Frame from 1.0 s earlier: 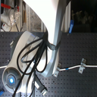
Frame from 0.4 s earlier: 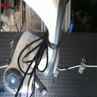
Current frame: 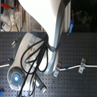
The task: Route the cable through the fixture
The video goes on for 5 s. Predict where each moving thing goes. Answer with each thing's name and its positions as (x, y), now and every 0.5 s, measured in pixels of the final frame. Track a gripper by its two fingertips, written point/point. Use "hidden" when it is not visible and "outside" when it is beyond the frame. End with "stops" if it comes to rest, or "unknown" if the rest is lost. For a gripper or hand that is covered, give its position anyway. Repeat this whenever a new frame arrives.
robot gripper: (31, 62)/(33, 65) (30, 62)/(31, 64) (26, 63)/(28, 65) (25, 62)/(26, 64) (26, 62)/(27, 65) (27, 62)/(27, 64) (26, 60)/(27, 63) (26, 61)/(28, 62) (25, 60)/(28, 62) (26, 58)/(28, 60) (26, 58)/(28, 60)

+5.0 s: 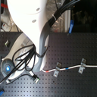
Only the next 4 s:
white cable with colored markers: (48, 71) (48, 72) (48, 73) (47, 72) (47, 72) (47, 71) (48, 67) (48, 68) (48, 68)
robot gripper: (26, 58)/(28, 60) (27, 58)/(28, 61) (28, 58)/(29, 61) (28, 58)/(28, 60) (28, 57)/(28, 60) (27, 57)/(28, 59) (23, 55)/(24, 58) (23, 56)/(24, 58) (22, 56)/(24, 58)

